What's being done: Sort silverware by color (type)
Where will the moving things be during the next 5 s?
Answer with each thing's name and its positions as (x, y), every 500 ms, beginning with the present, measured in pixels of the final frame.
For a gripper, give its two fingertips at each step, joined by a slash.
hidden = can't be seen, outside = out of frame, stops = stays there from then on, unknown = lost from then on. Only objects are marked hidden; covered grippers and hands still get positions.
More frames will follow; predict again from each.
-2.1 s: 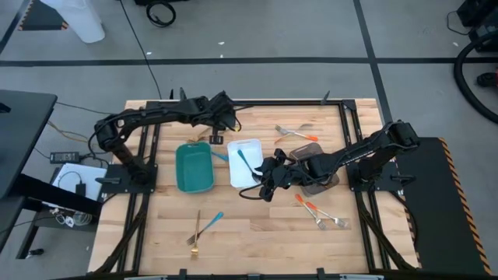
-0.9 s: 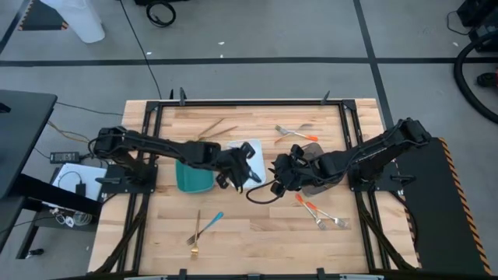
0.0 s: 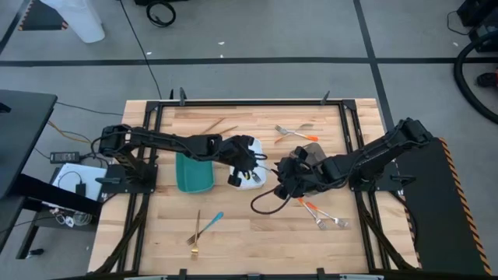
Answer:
teal-handled fork: (257, 165) (257, 161) (259, 165) (259, 166) (259, 168) (258, 165) (256, 162) (254, 160) (248, 161) stops
robot's left gripper: (257, 166)/(257, 166) (257, 160)/(257, 161) (259, 165)/(259, 166) (258, 169)/(258, 170) (258, 168)/(258, 169) (257, 163)/(256, 170) (237, 160)/(237, 168) (226, 169)/(226, 177) (218, 176)/(217, 184) (211, 179)/(211, 187) (209, 178)/(209, 186)
robot's right gripper: (272, 169)/(275, 164) (273, 171)/(276, 166) (263, 170)/(265, 164) (254, 172)/(256, 166) (251, 169)/(253, 166) (253, 169)/(253, 168) (253, 165)/(253, 165) (252, 162)/(252, 161) (246, 163)/(246, 163) (244, 165)/(244, 164) (251, 166)/(251, 165)

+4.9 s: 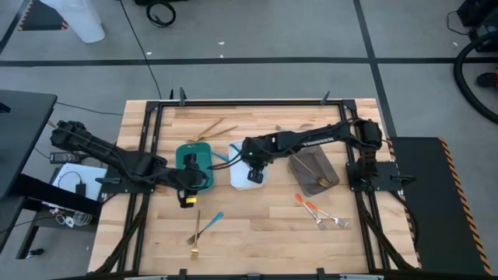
white plastic tray: (248, 165) (251, 166) (253, 167) (253, 167) (254, 165) (255, 162) (255, 162) (256, 158) (258, 156) (260, 156) (262, 156)
teal-handled fork: (247, 159) (249, 160) (251, 161) (251, 161) (252, 161) (251, 160) (251, 160) (253, 158) (256, 156) (261, 156) (264, 158)
robot's left gripper: (209, 179)/(209, 187) (209, 178)/(209, 186) (210, 174)/(211, 182) (213, 169)/(214, 178) (217, 171)/(218, 179) (218, 181)/(218, 189) (217, 178)/(217, 186) (216, 181)/(216, 190) (215, 181)/(215, 190) stops
robot's right gripper: (250, 165)/(250, 164) (256, 173)/(256, 171) (249, 171)/(251, 167) (242, 165)/(243, 160) (239, 166)/(242, 158) (243, 161)/(246, 153) (245, 160)/(248, 153) (245, 160)/(247, 157) (247, 157)/(247, 155) (255, 153)/(256, 152) (255, 157)/(257, 154)

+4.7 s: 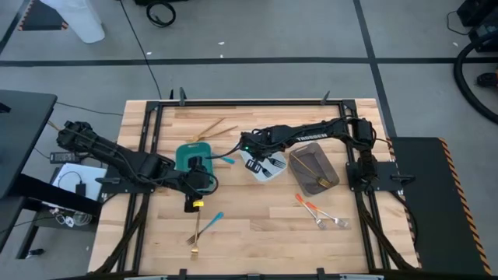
robot's left gripper: (213, 184)/(212, 193) (212, 174)/(212, 182) (200, 200)/(200, 207) (190, 218)/(194, 224) (189, 223)/(194, 228) (196, 227)/(202, 232) (199, 225)/(204, 229) (200, 227)/(205, 232) (198, 236)/(204, 240) (192, 233)/(198, 237) (193, 234)/(199, 238)
robot's right gripper: (256, 154)/(257, 152) (255, 155)/(258, 151) (250, 162)/(252, 158) (238, 191)/(239, 185) (243, 210)/(244, 205) (245, 210)/(245, 204) stops

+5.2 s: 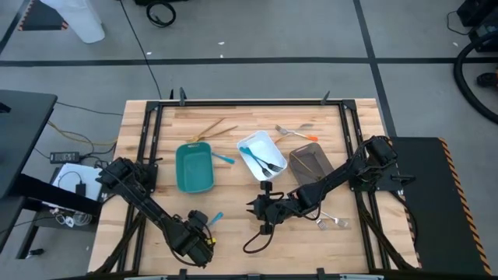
gold fork: hidden hidden hidden hidden hidden hidden hidden hidden hidden (215, 199) (235, 184)
robot's left gripper: (192, 232)/(197, 236) (192, 231)/(193, 232) (191, 224)/(192, 224) (194, 224)/(195, 224) (197, 219)/(202, 223) (194, 223)/(197, 225) (195, 222)/(195, 223) (194, 217)/(194, 218) (202, 212)/(202, 213) (216, 197)/(217, 197) (239, 180)/(239, 181)
robot's right gripper: (247, 210)/(248, 205) (247, 210)/(248, 205) (247, 211)/(247, 206) (253, 203)/(254, 198) (252, 206)/(252, 202) (252, 209)/(252, 204) (251, 210)/(251, 205) (252, 209)/(252, 204) (263, 193)/(264, 188) (265, 185)/(266, 180) (258, 187)/(260, 180)

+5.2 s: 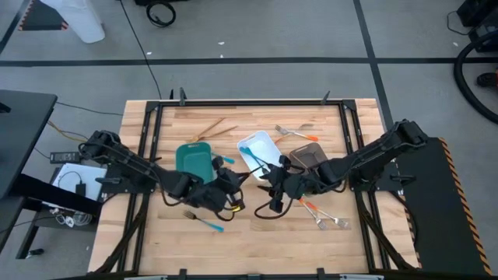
gold fork: (243, 177) (258, 169) (264, 163) (264, 163) (266, 164) (274, 165) (281, 161) (289, 157) (300, 161) hidden hidden
robot's left gripper: (248, 173)/(249, 175) (262, 165)/(262, 166) (267, 158)/(267, 159) (269, 159)/(269, 161) (269, 160)/(269, 161) (264, 160)/(267, 169) (250, 175)/(252, 184) (240, 176)/(242, 184) (235, 186)/(236, 194) (234, 186)/(235, 195) (225, 190)/(226, 198)
robot's right gripper: (258, 187)/(260, 178) (265, 176)/(268, 167) (262, 170)/(266, 160) (260, 162)/(263, 154) (262, 159)/(262, 157) (265, 159)/(266, 157) (274, 157)/(275, 156) (287, 156)/(287, 155) (301, 165)/(301, 164) (316, 173)/(316, 172) (319, 176)/(320, 174)

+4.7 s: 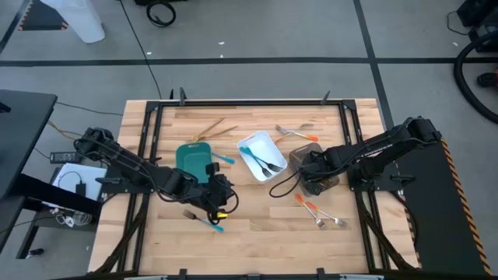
robot's left gripper: (234, 186)/(235, 194) (220, 196)/(221, 204) (216, 205)/(217, 213) (216, 209)/(217, 217) (220, 216)/(220, 224) (217, 221)/(218, 229) (215, 224)/(215, 232) (204, 219)/(203, 227) (203, 218)/(201, 226) stops
robot's right gripper: (317, 175)/(318, 174) (318, 175)/(321, 171) (310, 171)/(314, 164) (293, 172)/(297, 164) (275, 183)/(277, 173) (270, 195)/(271, 186) (260, 210)/(260, 200) (264, 212)/(264, 203) (269, 203)/(269, 194) (263, 212)/(263, 203) (263, 212)/(264, 202)

